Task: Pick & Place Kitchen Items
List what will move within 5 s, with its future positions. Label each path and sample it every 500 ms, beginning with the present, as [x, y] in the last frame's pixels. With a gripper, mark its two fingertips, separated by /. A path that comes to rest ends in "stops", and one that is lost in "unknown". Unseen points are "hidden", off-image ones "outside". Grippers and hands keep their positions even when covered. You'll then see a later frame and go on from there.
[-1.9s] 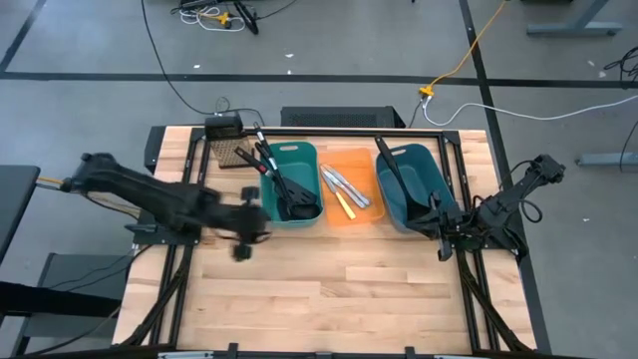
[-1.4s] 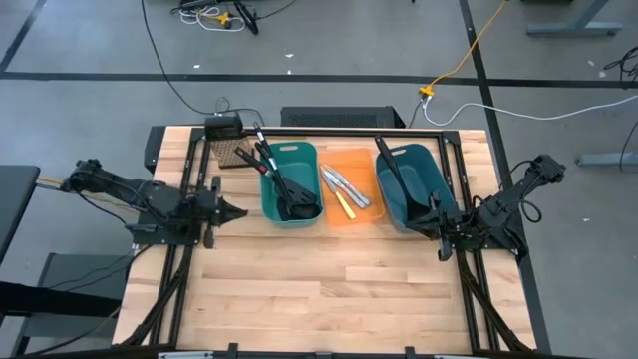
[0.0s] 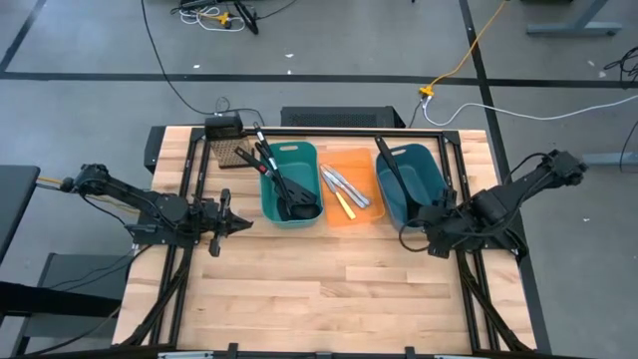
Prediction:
black spatula: [405, 185] [405, 185] [405, 185] [412, 186] [419, 186] stops
robot's right gripper: [422, 231]/[424, 216] [424, 230]/[426, 217] [422, 232]/[425, 219] [416, 233]/[417, 229] [412, 230]/[413, 228] [412, 231]/[412, 227] [410, 235]/[413, 221] [403, 229]/[406, 212] [372, 223]/[374, 205] [362, 219]/[363, 203] [362, 218]/[363, 207]

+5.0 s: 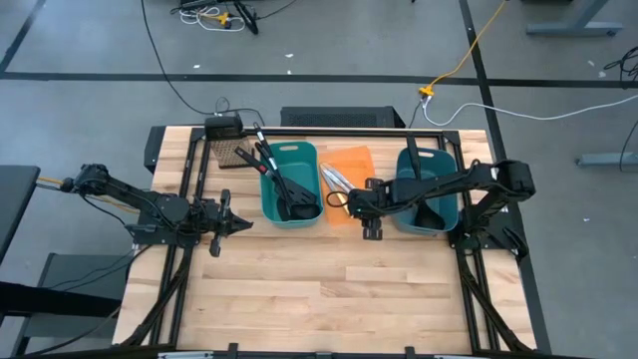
silver knife: [346, 183] [346, 183] [346, 183] [346, 183] [347, 182] [356, 182] stops
robot's right gripper: [362, 218]/[363, 207] [361, 219]/[362, 210] [360, 220]/[361, 213] [358, 218]/[360, 212] [359, 222]/[361, 218] [359, 221]/[360, 219] [361, 223]/[361, 220] [362, 225]/[362, 223] [364, 227]/[363, 224] [365, 226]/[364, 223] [363, 225]/[362, 219]

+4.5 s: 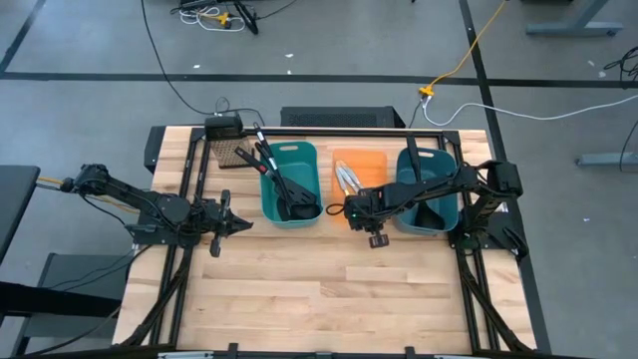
robot's left gripper: [253, 226]/[253, 227] [253, 226]/[253, 227] [250, 224]/[250, 225] [239, 206]/[239, 206] [236, 201]/[236, 201] [248, 202]/[248, 202] [250, 206]/[250, 206] [251, 212]/[251, 213] stops
robot's right gripper: [365, 226]/[364, 223] [363, 225]/[362, 219] [361, 219]/[360, 212] [398, 211]/[398, 211] [415, 204]/[415, 204] [409, 206]/[409, 206] [401, 210]/[401, 210] [402, 209]/[402, 208] [401, 203]/[401, 202] stops

